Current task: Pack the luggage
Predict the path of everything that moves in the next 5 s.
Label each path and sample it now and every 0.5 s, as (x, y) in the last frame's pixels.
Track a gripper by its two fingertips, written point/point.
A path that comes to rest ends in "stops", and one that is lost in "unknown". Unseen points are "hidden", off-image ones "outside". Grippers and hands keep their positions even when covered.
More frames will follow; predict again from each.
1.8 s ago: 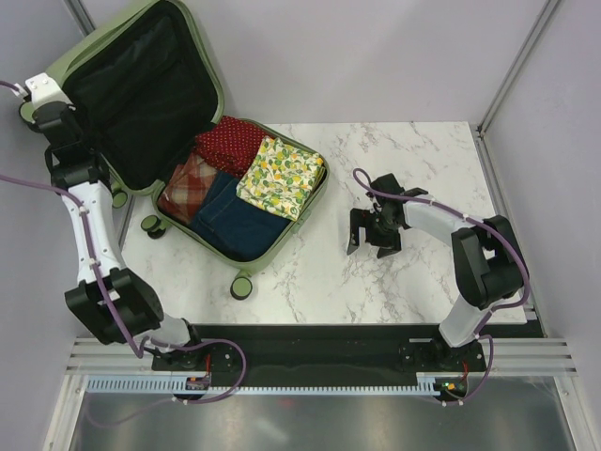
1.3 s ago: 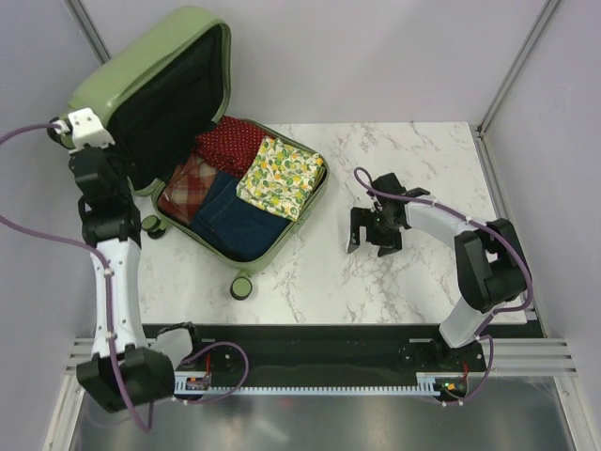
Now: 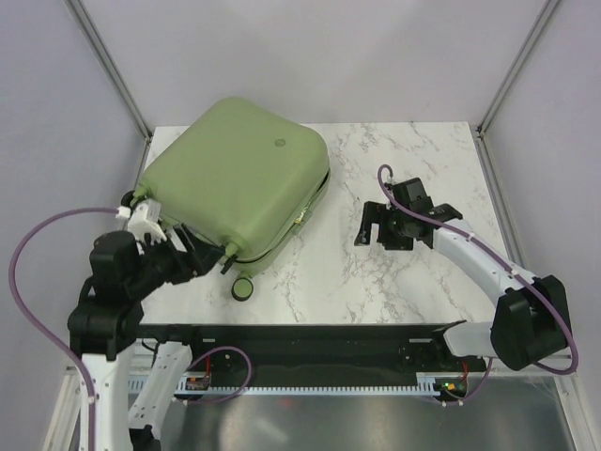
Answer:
green hard-shell suitcase: (232, 188) (232, 188) (232, 188) (232, 188) (232, 188) (232, 188) (237, 190) (246, 193) (287, 197) (346, 199) (356, 200)
robot's left gripper: (200, 254)/(222, 248) (168, 156)/(195, 142) (147, 143)/(171, 128) (140, 148)/(161, 133) (147, 160)/(168, 146) (146, 166)/(166, 151) (149, 167)/(168, 153) (157, 173)/(175, 159) (208, 183)/(227, 173) (259, 192)/(279, 189) (266, 243)/(283, 246)
robot's right gripper: (356, 243)/(385, 247) (310, 217)/(334, 225) (301, 208)/(325, 217) (305, 202)/(329, 211) (307, 207)/(332, 216) (305, 207)/(330, 216) (300, 211)/(322, 218) (318, 214)/(318, 214) (367, 202)/(367, 202) (424, 187)/(424, 187) (426, 184)/(426, 184)

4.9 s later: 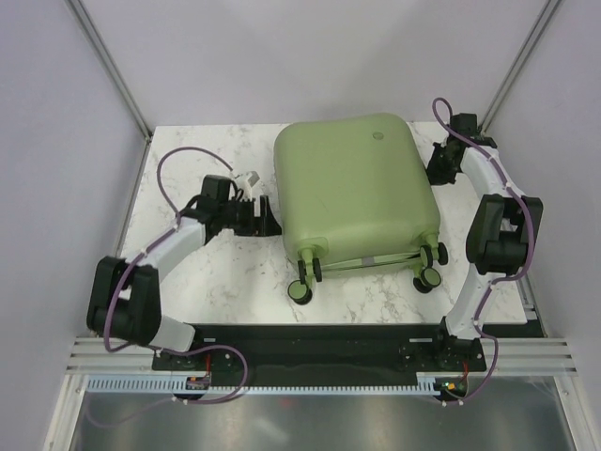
green hard-shell suitcase: (356, 200) (356, 200) (356, 200) (356, 200) (356, 200) (357, 200) (358, 200) (357, 200) (357, 202) (358, 208) (359, 214)
robot's left gripper: (263, 231)/(282, 231) (276, 258)/(289, 263) (282, 260)/(293, 267) (276, 257)/(287, 262) (281, 257)/(291, 263) (288, 259)/(295, 264) (298, 268)/(299, 269) (298, 268)/(299, 269) (299, 269)/(299, 270) (308, 282)/(309, 282) (300, 283)/(301, 283)

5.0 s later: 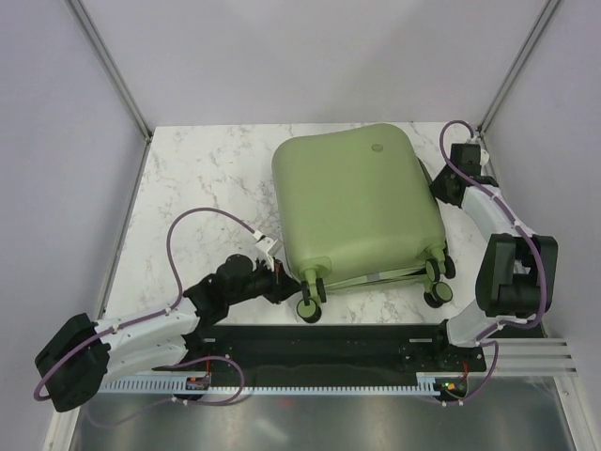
green hard-shell suitcase: (359, 214) (336, 208) (322, 205) (330, 205) (334, 205) (334, 205) (334, 205) (334, 204) (338, 200) (359, 192) (359, 192)
robot's left gripper: (300, 283)/(301, 283) (249, 250)/(249, 250) (247, 244)/(247, 244) (257, 250)/(257, 250) (263, 255)/(263, 255) (263, 255)/(263, 255) (231, 247)/(253, 247) (239, 242)/(256, 247) (267, 246)/(278, 251) (282, 247)/(294, 254) (252, 227)/(268, 233)
robot's right gripper: (430, 192)/(432, 194) (399, 201)/(401, 202) (405, 220)/(438, 227) (391, 232)/(422, 239) (380, 257)/(407, 263) (366, 279)/(394, 282) (371, 264)/(392, 266) (376, 248)/(396, 251) (390, 240)/(407, 243) (418, 239)/(419, 240) (418, 240)/(419, 240)

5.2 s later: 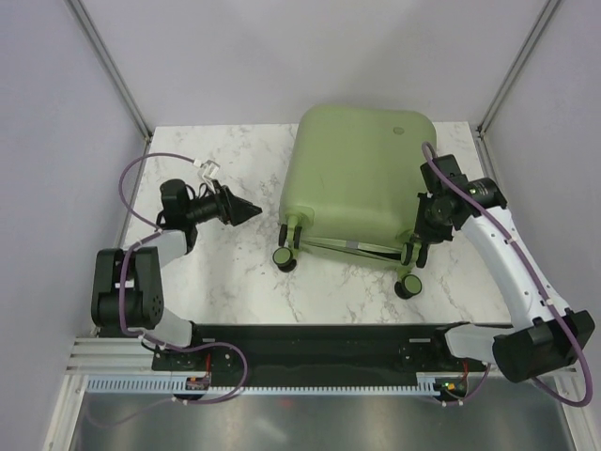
green hard-shell suitcase: (359, 192) (359, 192) (359, 192) (366, 190) (367, 190) (367, 190) (367, 190) (368, 190) (371, 190) stops
robot's left gripper: (253, 204)/(262, 209) (280, 219)/(285, 230) (273, 215)/(285, 224) (264, 209)/(280, 220) (290, 236)/(300, 249) (290, 228)/(301, 243) (294, 236)/(297, 241) (297, 240)/(297, 240) (304, 253)/(304, 253) (315, 265)/(315, 265) (315, 268)/(315, 268)
robot's right gripper: (418, 241)/(418, 241) (419, 240)/(419, 240) (420, 241)/(421, 241) (434, 233)/(435, 233) (433, 231)/(433, 231) (433, 231)/(433, 231) (432, 231)/(432, 231) (432, 231)/(432, 231) (432, 231)/(432, 231) (431, 229)/(431, 229) (446, 230)/(446, 230)

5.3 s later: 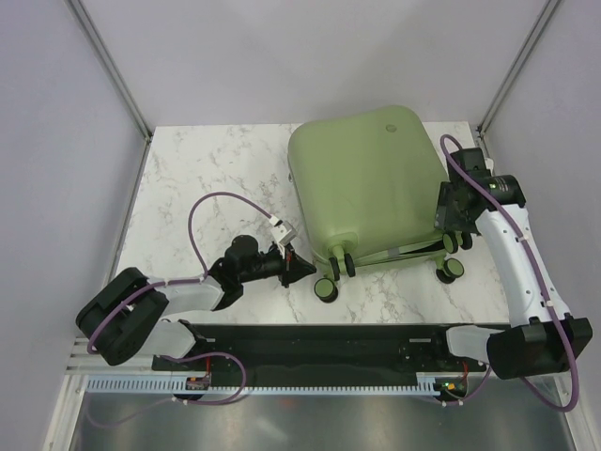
green hard-shell suitcase: (372, 195) (371, 195) (369, 194) (359, 189) (352, 188) (348, 188) (348, 190) (345, 190) (339, 189) stops
robot's left gripper: (316, 269)/(316, 269) (317, 269)/(317, 269) (318, 272)/(318, 272) (311, 266)/(311, 266) (313, 269)/(313, 269) (321, 275)/(321, 275) (332, 276)/(332, 276) (323, 272)/(323, 272) (294, 260)/(294, 260) (292, 261)/(292, 261) (300, 266)/(300, 266)
robot's right gripper: (446, 228)/(477, 233) (437, 243)/(469, 240) (434, 243)/(462, 236) (424, 228)/(451, 224) (421, 217)/(449, 215) (422, 213)/(451, 213) (422, 215)/(451, 216) (413, 227)/(441, 231) (384, 241)/(412, 245) stops

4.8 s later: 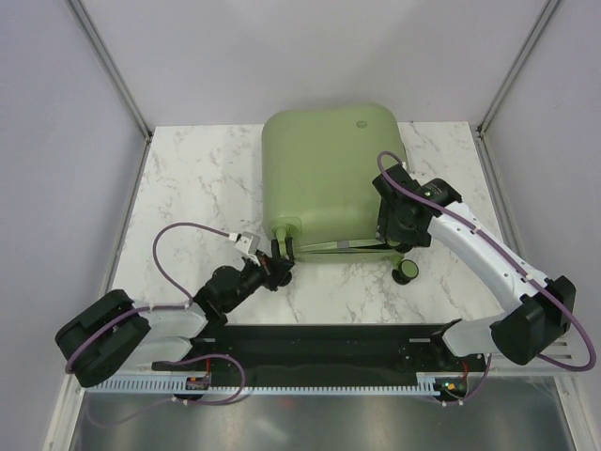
green hard-shell suitcase: (335, 189) (335, 189) (333, 189) (331, 190) (327, 189) (323, 186) stops
robot's left gripper: (294, 261)/(294, 261) (299, 267)/(299, 267) (313, 273)/(313, 273) (345, 285)/(345, 285) (280, 271)/(297, 277) (260, 263)/(281, 268) (259, 255)/(279, 261) (264, 252)/(280, 258) (271, 237)/(287, 244) (279, 239)/(279, 239) (284, 240)/(284, 240)
robot's right gripper: (383, 240)/(411, 244) (383, 239)/(412, 243) (382, 239)/(411, 243) (371, 240)/(399, 243) (361, 243)/(389, 243) (344, 246)/(371, 245) (344, 246)/(371, 245) (347, 245)/(373, 244) (348, 243)/(374, 242) stops

